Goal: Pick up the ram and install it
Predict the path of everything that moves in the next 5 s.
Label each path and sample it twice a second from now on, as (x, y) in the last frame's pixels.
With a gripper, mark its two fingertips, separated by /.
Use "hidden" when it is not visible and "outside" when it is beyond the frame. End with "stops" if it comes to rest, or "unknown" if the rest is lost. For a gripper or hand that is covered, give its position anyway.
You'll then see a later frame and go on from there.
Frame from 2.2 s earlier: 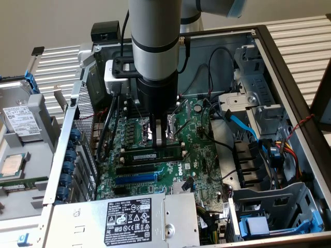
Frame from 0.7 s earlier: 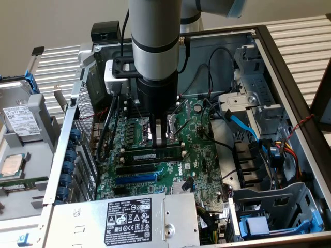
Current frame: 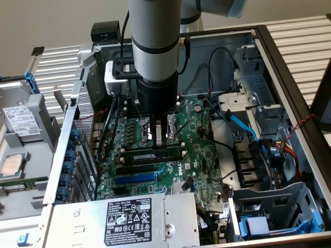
black two-finger gripper: (159, 153)/(159, 148) (160, 156)/(159, 148) (160, 158)/(159, 149) (160, 158)/(159, 149) (160, 158)/(159, 149) (160, 156)/(159, 148) (159, 153)/(159, 145) (159, 150)/(159, 141) (159, 146)/(158, 138) (159, 143)/(158, 135) (158, 140)/(158, 132)

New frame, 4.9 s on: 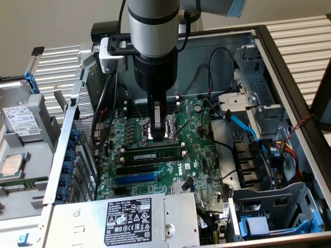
black two-finger gripper: (158, 141)/(158, 132) (158, 139)/(158, 131) (158, 138)/(157, 129) (158, 137)/(157, 129) (158, 136)/(157, 129) (158, 134)/(158, 131) (158, 133)/(158, 131) (158, 133)/(158, 131) (158, 133)/(158, 131) (158, 134)/(158, 132) (158, 137)/(158, 135)

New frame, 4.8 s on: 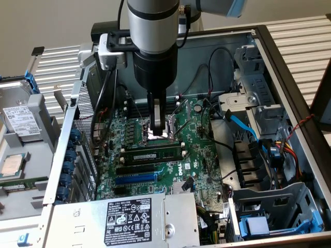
black two-finger gripper: (158, 135)/(158, 133) (158, 139)/(158, 137) (158, 142)/(158, 140) (159, 146)/(159, 144) (159, 150)/(159, 148) (160, 152)/(160, 150) (160, 153)/(160, 151) (159, 151)/(159, 148) (159, 148)/(159, 146) (159, 146)/(159, 144) (159, 144)/(159, 142)

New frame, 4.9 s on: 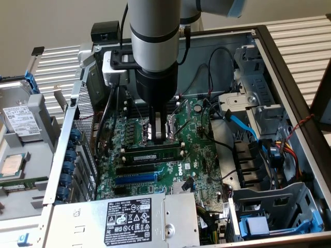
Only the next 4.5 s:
black two-finger gripper: (159, 145)/(159, 143) (159, 142)/(159, 140) (158, 140)/(158, 138) (158, 137)/(158, 135) (158, 137)/(158, 135) stops

